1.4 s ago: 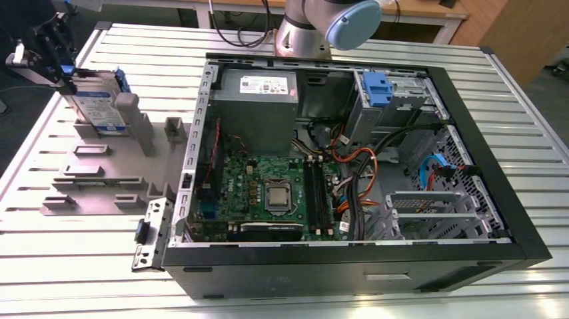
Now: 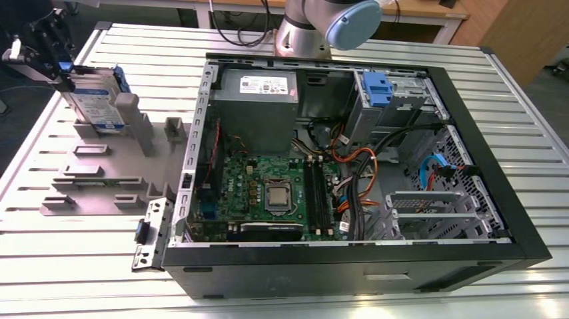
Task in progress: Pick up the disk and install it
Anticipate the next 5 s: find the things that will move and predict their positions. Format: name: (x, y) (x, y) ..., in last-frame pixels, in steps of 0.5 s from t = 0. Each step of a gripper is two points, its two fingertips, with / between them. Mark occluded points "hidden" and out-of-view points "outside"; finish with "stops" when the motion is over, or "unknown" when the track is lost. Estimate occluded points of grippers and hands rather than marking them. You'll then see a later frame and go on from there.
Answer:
hard disk in blue caddy: (101, 98) (101, 97) (100, 96) (99, 95) (99, 94) (98, 93) (97, 92) (96, 90) (95, 88) stops
gripper: (75, 82)/(69, 92) (75, 81)/(68, 92) (74, 80)/(68, 91) (74, 79)/(67, 90) (73, 78)/(66, 88) (72, 76)/(65, 87) (71, 74)/(64, 85) (69, 72)/(62, 83) (68, 70)/(61, 80) (65, 66)/(58, 76) (65, 65)/(58, 76)

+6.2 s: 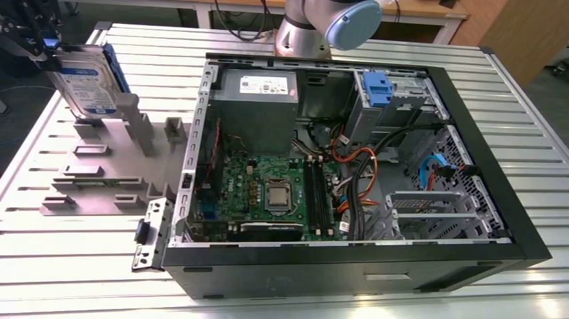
hard disk in blue caddy: (91, 81) (89, 79) (88, 78) (87, 75) (87, 74) (85, 72) (84, 70) (83, 68) (82, 67) (81, 65) (79, 61)
gripper: (62, 61)/(55, 72) (61, 59)/(54, 70) (60, 57)/(53, 68) (59, 55)/(51, 65) (58, 53)/(50, 64) (56, 51)/(49, 62) (55, 49)/(47, 60) (54, 47)/(46, 58) (53, 45)/(45, 56) (51, 43)/(43, 53) (48, 38)/(40, 48)

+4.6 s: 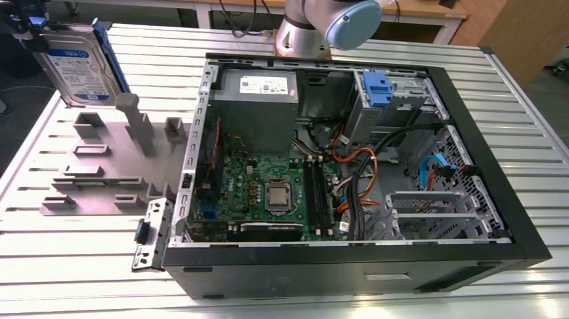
hard disk in blue caddy: (81, 65) (79, 60) (76, 56) (74, 52) (72, 48) (69, 44) (69, 43) (68, 41) (67, 40) (67, 38) (65, 35)
gripper: (51, 42)/(43, 53) (48, 37)/(39, 48) (46, 33)/(37, 44) (42, 28)/(33, 39) (39, 22)/(30, 33) (36, 17)/(26, 28) (35, 17)/(26, 27) (35, 16)/(26, 27) (34, 14)/(24, 25) (32, 10)/(22, 21) (29, 5)/(19, 16)

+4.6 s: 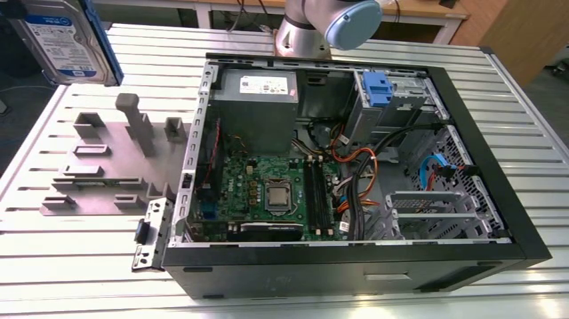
hard disk in blue caddy: (67, 38) (65, 34) (64, 31) (63, 29) (63, 28) (62, 27) (62, 26) stops
gripper: (31, 9)/(21, 20) (28, 4)/(18, 14) outside/(15, 10) outside/(15, 10) outside/(14, 9) outside/(13, 8) outside/(13, 7) outside/(12, 5) stops

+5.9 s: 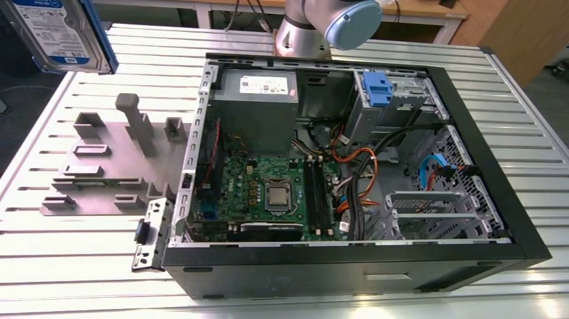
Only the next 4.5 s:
gripper: outside/(9, 1) outside/(8, 0) outside outside outside outside outside outside stops

